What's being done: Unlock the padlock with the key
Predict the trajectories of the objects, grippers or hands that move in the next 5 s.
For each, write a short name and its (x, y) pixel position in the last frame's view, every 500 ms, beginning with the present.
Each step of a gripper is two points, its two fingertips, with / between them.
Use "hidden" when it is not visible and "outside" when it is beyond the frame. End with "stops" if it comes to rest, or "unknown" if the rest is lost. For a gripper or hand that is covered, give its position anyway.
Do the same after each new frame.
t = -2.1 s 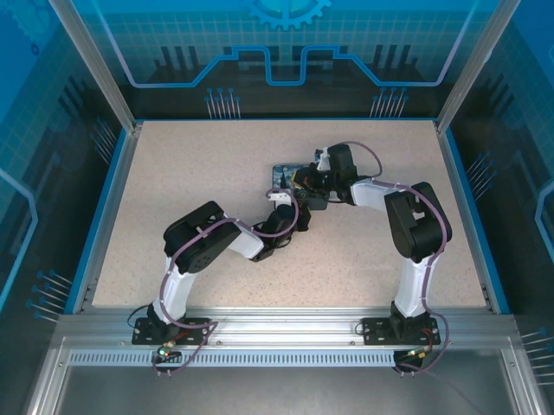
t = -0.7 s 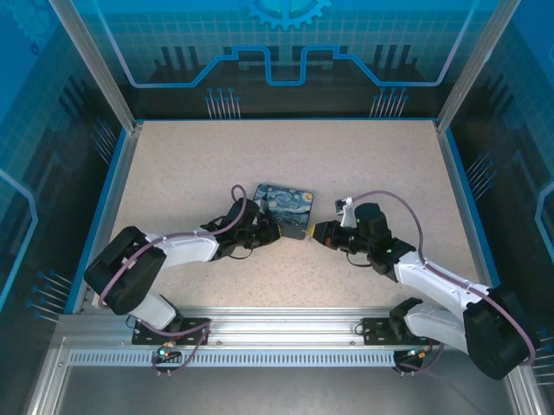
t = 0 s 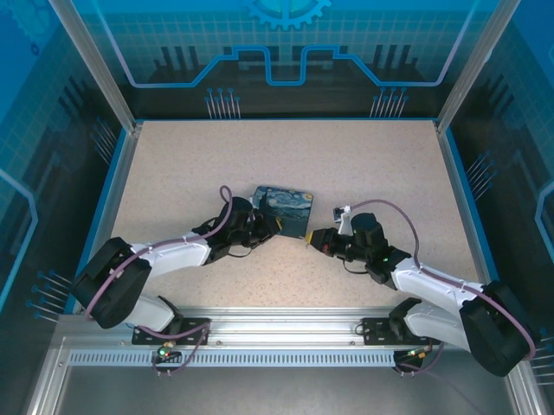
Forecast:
small blue padlock: (278, 225) (279, 223) (278, 228) hidden hidden hidden hidden hidden hidden (287, 231) (289, 229)
small metal key on ring: (306, 241) (301, 238) (299, 236) (300, 235) (297, 225) (296, 225) (295, 224) (297, 219) (302, 225) (304, 235) (304, 239)
robot's left gripper: (278, 229)/(279, 228) (280, 226)/(282, 224) (278, 231)/(279, 230) (277, 238)/(278, 237) (276, 240)/(278, 240) (275, 241)/(279, 241) (277, 241)/(280, 241) (276, 244)/(278, 243) (281, 239)/(283, 238) (290, 232)/(291, 230) (292, 229)/(293, 228)
robot's right gripper: (308, 237)/(308, 237) (303, 235)/(303, 235) (302, 234)/(302, 234) (303, 232)/(303, 232) (299, 219)/(299, 219) (299, 220)/(299, 220) (299, 219)/(299, 219) (300, 216)/(300, 216) (306, 218)/(306, 218) (307, 232)/(307, 232) (307, 238)/(307, 238)

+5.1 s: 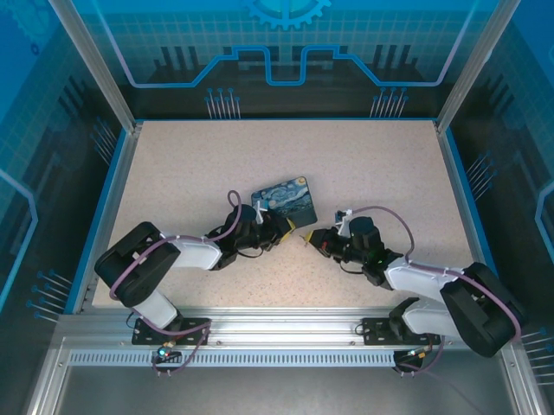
blue Starry Night tin box: (284, 207) (284, 206) (283, 205) (283, 204) (282, 203) (280, 201) (278, 201) stops
small blue padlock: (290, 228) (290, 228) (289, 227) (289, 227) (289, 225) (287, 223) (285, 222) (283, 221) (282, 219) (281, 216) (280, 214)
small metal key on ring: (304, 239) (302, 238) (300, 236) (299, 234) (296, 231) (294, 230) (292, 228) (290, 226) (290, 224) (289, 221) (288, 218)
robot's left gripper: (292, 229)/(293, 227) (291, 228)/(293, 227) (291, 227)/(292, 225) (291, 226)/(292, 224) (291, 225)/(292, 224) (290, 224)/(291, 222) (286, 223)/(287, 222) (285, 223)/(286, 221) (285, 221)/(286, 219) (284, 216)/(285, 214) (283, 213)/(284, 211)
robot's right gripper: (307, 237)/(307, 237) (308, 235)/(308, 235) (304, 232)/(304, 232) (302, 232)/(302, 232) (300, 229)/(300, 229) (297, 228)/(297, 228) (293, 227)/(293, 227) (293, 225)/(293, 225) (293, 223)/(293, 223) (292, 219)/(292, 219) (290, 217)/(290, 217)

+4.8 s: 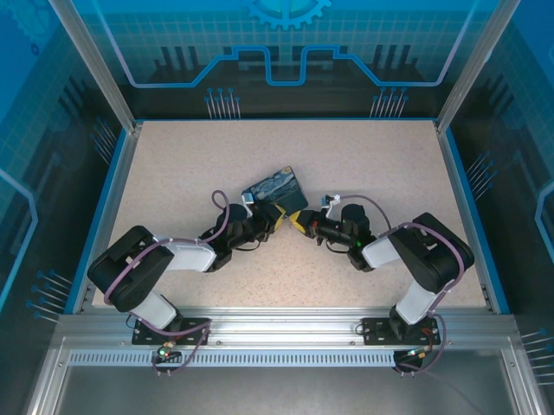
small metal key on ring: (288, 219) (289, 217) (289, 215) (288, 214) (287, 213) stops
robot's right gripper: (291, 218)/(291, 218) (291, 217)/(291, 217) (292, 214)/(292, 214) (291, 213)/(291, 213) (290, 213)/(290, 213) (290, 209)/(290, 209) (288, 213)/(288, 213) (287, 210)/(287, 210) (290, 207)/(290, 207) (288, 204)/(288, 204) (285, 207)/(285, 207)

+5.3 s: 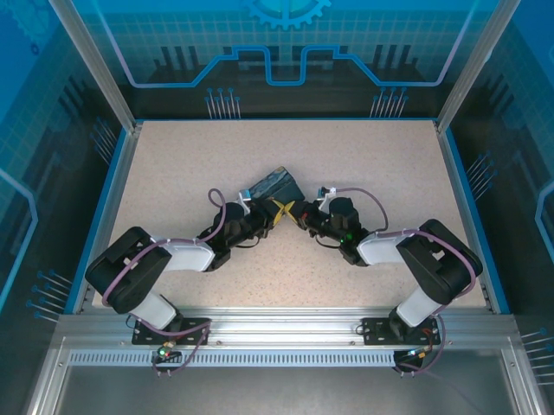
small blue padlock: (280, 208) (279, 210) (281, 212) (284, 215) (282, 220) stops
small metal key on ring: (285, 210) (285, 211) (288, 214) (291, 218) (289, 223) stops
robot's left gripper: (283, 209)/(283, 207) (281, 209)/(281, 207) (285, 210)/(285, 208) (287, 215)/(288, 213) (284, 219)/(285, 218) stops
robot's right gripper: (286, 208)/(286, 208) (284, 209)/(284, 209) (286, 208)/(292, 220) (300, 207)/(313, 215) (300, 227)/(314, 222) (294, 235)/(305, 227) (287, 233)/(298, 224) (284, 233)/(294, 225) (287, 227)/(288, 226) (286, 229)/(292, 223) (293, 228)/(305, 217)

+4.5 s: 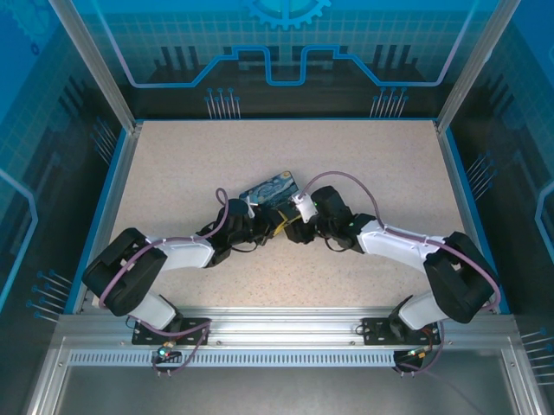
robot's right gripper: (286, 229)/(292, 223) (293, 228)/(305, 217) (292, 234)/(302, 223) (284, 230)/(294, 219) (286, 228)/(293, 220) (287, 227)/(288, 225) (290, 224)/(290, 223) (299, 224)/(308, 218) (295, 232)/(305, 222) (289, 233)/(298, 222) (285, 229)/(292, 219)

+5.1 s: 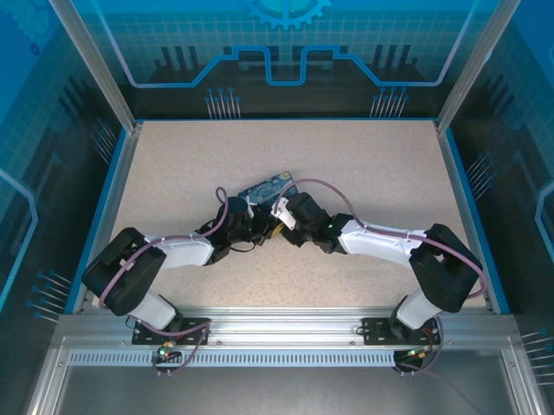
small blue padlock: (280, 222) (280, 222) (280, 223) (280, 227) (279, 235) (281, 235) (281, 233) (280, 230) (280, 228) stops
small metal key on ring: (286, 225) (286, 225) (287, 227) (286, 231) (283, 241) (285, 243) (284, 242) (284, 240) stops
robot's left gripper: (283, 223)/(284, 221) (283, 222)/(284, 220) (285, 219)/(287, 218) (281, 226)/(283, 224) (280, 236)/(282, 235) (272, 241)/(288, 233) (256, 230)/(278, 221) (250, 227)/(274, 218) (247, 226)/(270, 216) (245, 224)/(268, 213) (245, 223)/(267, 212)
robot's right gripper: (286, 228)/(291, 221) (286, 228)/(287, 227) (288, 228)/(289, 227) (297, 231)/(305, 225) (295, 231)/(307, 226) (291, 229)/(305, 225) (283, 233)/(297, 230) (275, 220)/(290, 217) (282, 231)/(296, 227) (279, 232)/(291, 228) (279, 231)/(287, 228)

